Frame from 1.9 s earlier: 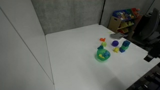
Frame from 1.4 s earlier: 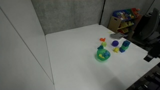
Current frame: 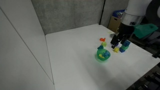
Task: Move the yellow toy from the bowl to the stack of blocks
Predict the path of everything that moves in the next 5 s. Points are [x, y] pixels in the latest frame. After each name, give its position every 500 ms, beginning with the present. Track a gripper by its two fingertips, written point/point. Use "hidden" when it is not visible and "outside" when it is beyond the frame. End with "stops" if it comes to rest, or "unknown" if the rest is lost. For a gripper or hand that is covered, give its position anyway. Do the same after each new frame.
gripper: [122, 44]/[113, 48] [113, 46]/[105, 49] [109, 43]/[104, 48] [109, 43]/[103, 47] [108, 45]/[103, 50] [107, 48]/[103, 53] [105, 51]/[103, 56] [105, 50]/[104, 56] [106, 50]/[104, 56] [106, 51]/[105, 56] [106, 52]/[106, 54]

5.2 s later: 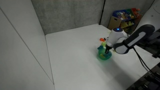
yellow toy figure: [103, 56] [103, 56] [103, 56] [102, 57] [103, 57] [103, 56] [102, 54] [102, 51] [105, 47] [109, 44] [115, 41]
translucent green bowl: [105, 54] [105, 54] [105, 54] [105, 54] [105, 54] [105, 54] [104, 53] [101, 51] [97, 50] stops
light blue toy figure: [108, 55] [108, 54] [108, 54] [108, 55] [108, 55] [108, 54] [107, 52] [104, 52] [101, 54] stops
gripper: [106, 53]/[106, 53] [105, 51]/[104, 53] [105, 52]/[103, 57] [104, 54]/[102, 59] [104, 54]/[102, 58] [103, 55]/[102, 57] [101, 54]/[100, 55] [101, 50]/[100, 51] [104, 45]/[103, 46] [109, 43]/[108, 44] [115, 39]/[113, 41]

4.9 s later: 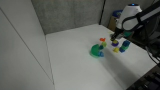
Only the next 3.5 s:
yellow toy figure: [114, 41] [123, 37] [127, 38] [130, 39] [129, 41] stops
gripper: [114, 40]/[112, 41] [123, 36]/[121, 37] [129, 35]/[127, 36] [131, 38]/[129, 39] [130, 40]/[128, 41] [130, 40]/[128, 42] [131, 38]/[125, 41] [129, 36]/[123, 38]

